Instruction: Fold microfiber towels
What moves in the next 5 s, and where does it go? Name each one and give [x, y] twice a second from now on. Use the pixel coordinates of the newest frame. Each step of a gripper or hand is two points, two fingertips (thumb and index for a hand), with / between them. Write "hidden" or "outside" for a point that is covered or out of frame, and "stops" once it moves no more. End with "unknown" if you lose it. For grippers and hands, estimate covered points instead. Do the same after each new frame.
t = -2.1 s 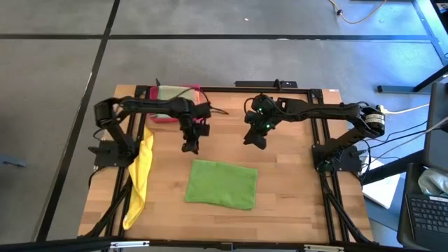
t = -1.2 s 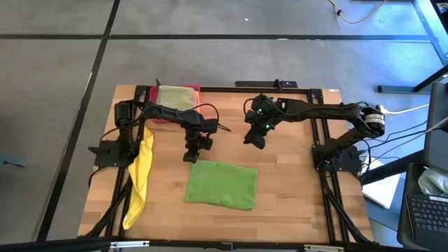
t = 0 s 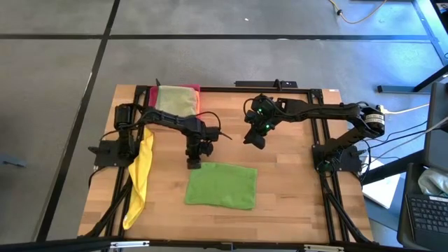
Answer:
green microfiber towel: [221, 185] [212, 177] [205, 165] [204, 156] [206, 154] [209, 154] [215, 154] [220, 153] [221, 150] [222, 150] [226, 149]
robot's left gripper: [194, 165]/[194, 168] [191, 161]/[191, 161] [182, 141]/[182, 141] [191, 124]/[191, 124] [197, 125]/[197, 126] [205, 126]/[205, 126] [214, 132]/[214, 132] [220, 123]/[220, 123] [224, 123]/[224, 123] [223, 125]/[223, 125] [235, 119]/[235, 119]
robot's right gripper: [244, 143]/[245, 139] [246, 144]/[247, 140] [247, 145]/[249, 141] [249, 145]/[251, 141] [251, 146]/[253, 142] [259, 152]/[262, 148] [254, 155]/[255, 151] [236, 131]/[236, 125] [229, 131]/[231, 122] [233, 127]/[234, 120] [253, 134]/[255, 128]

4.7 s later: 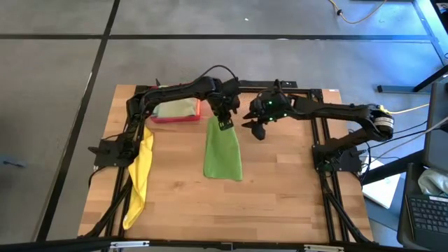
green microfiber towel: [223, 150] [228, 148] [229, 149] [230, 148] [232, 147] [233, 146] [234, 146] [233, 148] [232, 150] stops
robot's left gripper: [228, 122]/[228, 122] [238, 120]/[238, 120] [241, 120]/[241, 120] [241, 120]/[241, 120] [241, 123]/[241, 124] [240, 129]/[241, 131] [234, 134]/[234, 135] [230, 109]/[230, 110] [236, 110]/[236, 112] [234, 122]/[232, 125] [231, 118]/[228, 121]
robot's right gripper: [242, 126]/[243, 119] [254, 129]/[257, 125] [245, 126]/[250, 121] [235, 127]/[239, 122] [239, 127]/[242, 124] [246, 120]/[249, 119] [251, 126]/[253, 124] [251, 129]/[252, 127] [246, 138]/[246, 138] stops

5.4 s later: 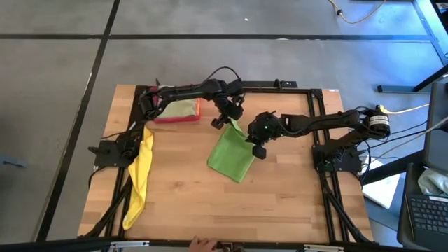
human hand on the left: [223, 250]/[216, 239] [218, 246]/[209, 240] [216, 249]/[200, 242] [220, 249]/[206, 243] [223, 250]/[212, 243] [223, 250]/[215, 244] [216, 251]/[209, 247] outside outside outside outside
human hand on the right: outside outside outside outside outside [289, 45]/[292, 49] [214, 10]/[218, 15] [183, 5]/[188, 8] outside outside outside
robot's left gripper: [236, 120]/[233, 124] [232, 119]/[229, 123] [231, 122]/[228, 126] [232, 120]/[230, 124] [234, 123]/[231, 127] [238, 122]/[235, 126] [235, 126]/[234, 126] [226, 124]/[226, 124] [229, 135]/[229, 135] [229, 149]/[229, 149] [234, 149]/[234, 153]
robot's right gripper: [245, 142]/[245, 141] [246, 141]/[246, 140] [246, 141]/[246, 140] [246, 141]/[246, 140] [246, 142]/[246, 140] [246, 142]/[246, 141] [246, 142]/[246, 141] [247, 141]/[247, 141] [250, 133]/[250, 133] [252, 140]/[252, 139] [251, 141]/[251, 141]

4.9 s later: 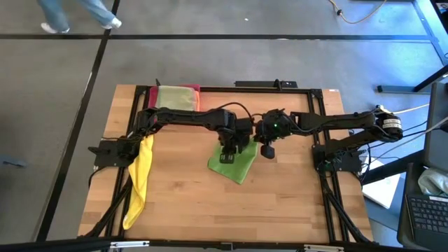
green microfiber towel: [234, 158] [234, 158] [236, 158] [239, 159] [240, 159] [242, 157] [245, 154] [246, 154] stops
robot's left gripper: [233, 151]/[232, 153] [243, 144]/[245, 149] [249, 135]/[252, 140] [248, 132]/[251, 137] [251, 138]/[254, 143] [253, 135]/[257, 140] [238, 145]/[240, 151] [224, 141]/[225, 147] [229, 150]/[233, 154] [232, 154]/[237, 157] [233, 154]/[238, 157]
robot's right gripper: [251, 141]/[251, 140] [252, 141]/[252, 141] [252, 141]/[252, 141] [254, 137]/[254, 137] [255, 141]/[255, 141] [260, 137]/[260, 136] [276, 141]/[280, 136] [265, 131]/[267, 119] [271, 173]/[263, 162] [259, 180]/[252, 170] [256, 182]/[251, 175]

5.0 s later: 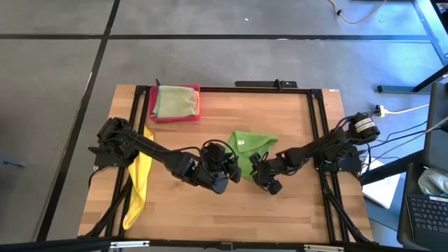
green microfiber towel: [249, 153] [249, 155] [249, 164] [245, 171] [247, 165] [245, 167] [244, 168] [245, 164] [247, 158] stops
robot's left gripper: [233, 154]/[238, 157] [231, 155]/[236, 158] [232, 162]/[236, 166] [234, 173]/[237, 179] [221, 170]/[224, 176] [215, 153]/[217, 159] [229, 145]/[230, 150] [226, 167]/[226, 171] [225, 167]/[226, 172] [227, 161]/[229, 166] [230, 156]/[232, 161]
robot's right gripper: [256, 182]/[251, 175] [253, 183]/[251, 179] [253, 185]/[253, 185] [253, 176]/[253, 176] [250, 166]/[250, 166] [250, 164]/[250, 164] [248, 163]/[248, 163] [247, 157]/[247, 157] [246, 148]/[246, 148] stops

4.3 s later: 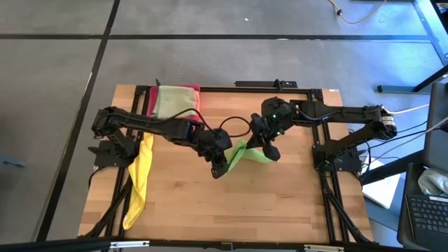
green microfiber towel: [246, 155] [247, 155] [248, 154] [249, 154] [249, 154] [249, 154] [247, 154] [244, 149] [232, 128] [232, 143] [234, 164]
robot's left gripper: [226, 162]/[228, 167] [230, 160]/[232, 165] [229, 160]/[232, 165] [230, 162]/[232, 168] [229, 163]/[231, 169] [227, 165]/[230, 171] [223, 164]/[225, 166] [215, 150]/[215, 150] [205, 112]/[205, 112] [209, 147]/[209, 147] [216, 168]/[216, 168]
robot's right gripper: [246, 149]/[246, 148] [245, 147]/[245, 147] [245, 147]/[245, 147] [244, 147]/[244, 147] [244, 147]/[244, 146] [244, 145]/[244, 145] [243, 145]/[243, 145] [241, 140]/[241, 140] [235, 113]/[235, 112] [245, 156]/[244, 156] [250, 173]/[250, 172]

